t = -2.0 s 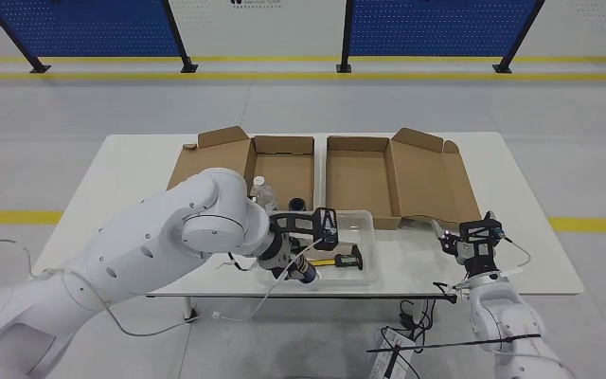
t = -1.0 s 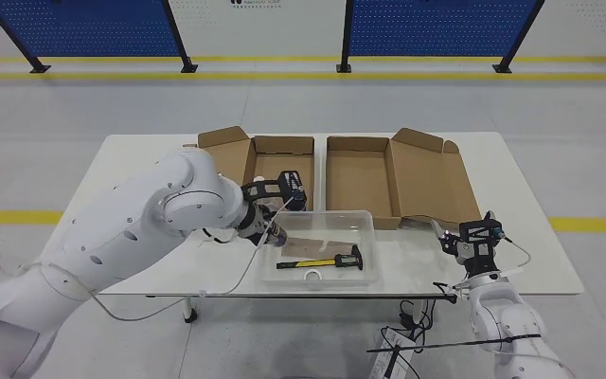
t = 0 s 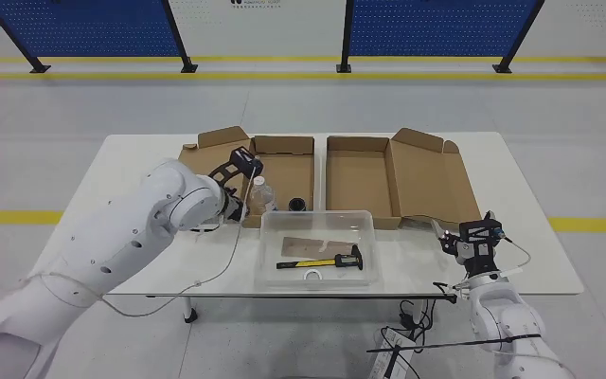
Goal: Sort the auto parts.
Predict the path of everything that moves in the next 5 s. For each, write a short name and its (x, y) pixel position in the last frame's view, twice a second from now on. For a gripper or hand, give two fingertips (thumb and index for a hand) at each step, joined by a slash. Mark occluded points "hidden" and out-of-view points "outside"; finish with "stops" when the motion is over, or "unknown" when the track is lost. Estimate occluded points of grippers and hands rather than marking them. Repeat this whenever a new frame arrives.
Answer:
small dark bottle with white cap: (234, 207) (238, 201) (242, 196) (248, 200) stops
robot's left gripper: (231, 200)/(244, 214) (234, 188)/(248, 201) (236, 189)/(250, 201) (242, 194)/(255, 206) (243, 196)/(256, 207) (244, 199)/(258, 210) (232, 184)/(269, 214) (229, 165)/(269, 199) (206, 149)/(259, 185) (178, 177)/(243, 199) (149, 182)/(220, 200)

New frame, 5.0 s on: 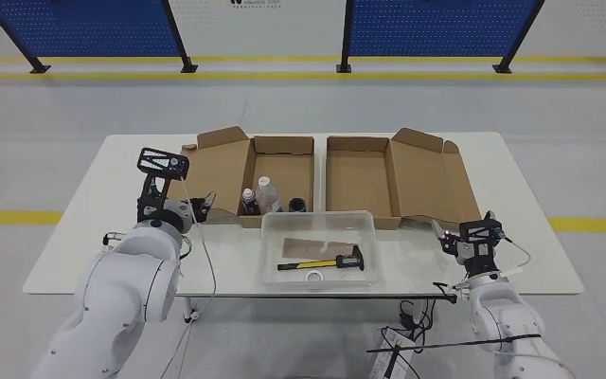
robot's right gripper: (426, 223)/(486, 214) (395, 217)/(447, 192) (343, 254)/(378, 217) (341, 260)/(375, 220) (333, 260)/(355, 209) (343, 274)/(353, 220) (344, 271)/(355, 218) (333, 266)/(350, 215) (326, 268)/(346, 217) (324, 268)/(345, 218) (315, 275)/(342, 234)

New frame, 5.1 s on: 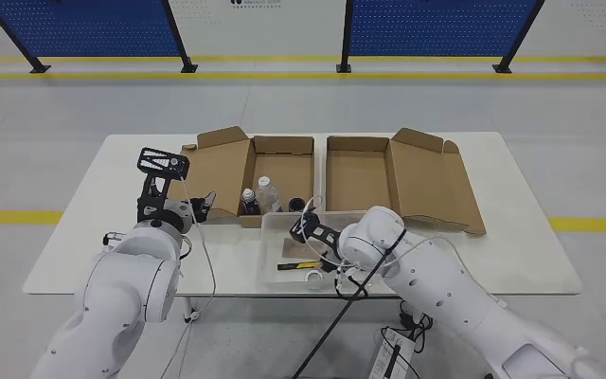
white tape roll: (313, 278) (313, 278) (313, 279) (314, 282) (317, 283) (321, 282) (322, 279) (321, 275) (320, 272) (313, 250) (306, 231)
robot's right gripper: (316, 274)/(340, 238) (312, 283)/(336, 249) (318, 281)/(332, 261) (319, 281)/(328, 269) (317, 284)/(326, 272) (323, 281)/(334, 267) (320, 284)/(330, 271) (322, 283)/(330, 272) (325, 276)/(326, 275) (318, 248)/(319, 247) (302, 230)/(303, 229)

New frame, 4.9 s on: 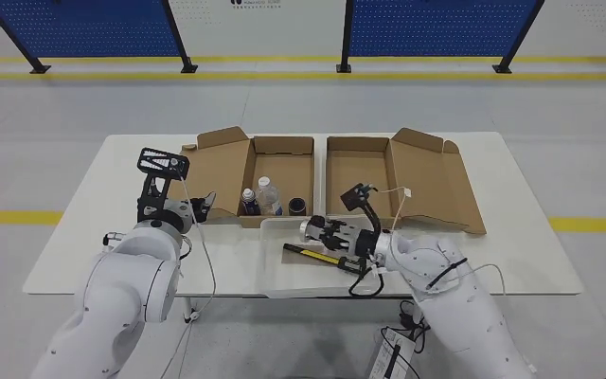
white tape roll: (308, 230) (298, 236) (299, 232) (348, 195) (378, 192) (384, 201) (380, 211) (380, 214) (380, 214) (380, 214) hidden
human hand: outside outside outside outside (572, 171)/(599, 168) (560, 181)/(587, 172) (551, 187)/(579, 173) outside outside outside outside
robot's right gripper: (305, 229)/(305, 228) (291, 234)/(292, 233) (293, 230)/(293, 230) (346, 194)/(347, 193) (399, 180)/(400, 179) (387, 202)/(388, 202) (381, 211)/(382, 210) (374, 198)/(387, 189) (347, 206)/(361, 188) (333, 262)/(343, 242) (342, 272)/(354, 251)

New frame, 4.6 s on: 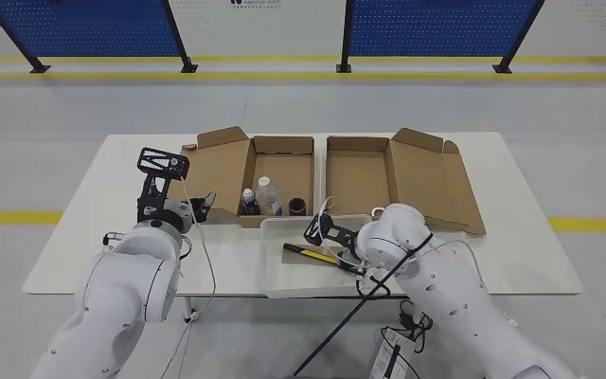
black and yellow caliper: (327, 260) (327, 260) (327, 260) (326, 260) (321, 262) (320, 262) (320, 262) (314, 254) (307, 245) (299, 236) (295, 227)
robot's right gripper: (335, 266)/(346, 245) (343, 272)/(355, 252) (340, 273)/(352, 253) (334, 275)/(345, 254) (327, 278)/(338, 255) (331, 279)/(339, 259) (332, 279)/(338, 265) (327, 271)/(332, 259) (317, 260)/(323, 247) (310, 254)/(316, 243) (308, 250)/(312, 240)

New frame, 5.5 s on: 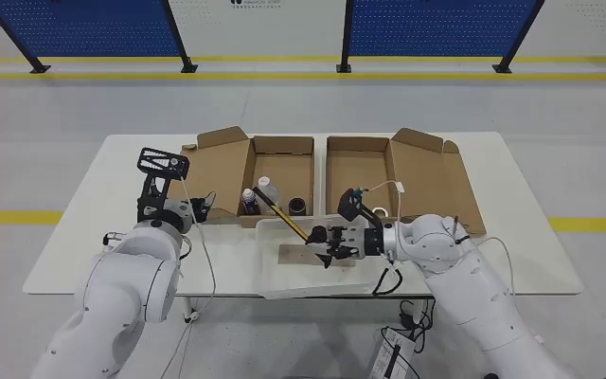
black and yellow caliper: (294, 227) (318, 198) (363, 170) (381, 163) (365, 173) (354, 183) (353, 187) (352, 192) stops
human hand: outside outside (600, 154)/(604, 158) (572, 154)/(592, 162) (548, 175)/(573, 182) (543, 188)/(569, 193) (551, 185)/(574, 190) (587, 165)/(596, 171) outside outside outside
robot's right gripper: (307, 250)/(311, 240) (324, 225)/(331, 215) (367, 185)/(378, 179) (381, 178)/(393, 175) (363, 182)/(374, 182) (347, 193)/(358, 193) (345, 196)/(366, 196) (336, 180)/(374, 179) (353, 153)/(394, 144) (370, 178)/(411, 167) (369, 178)/(411, 167)

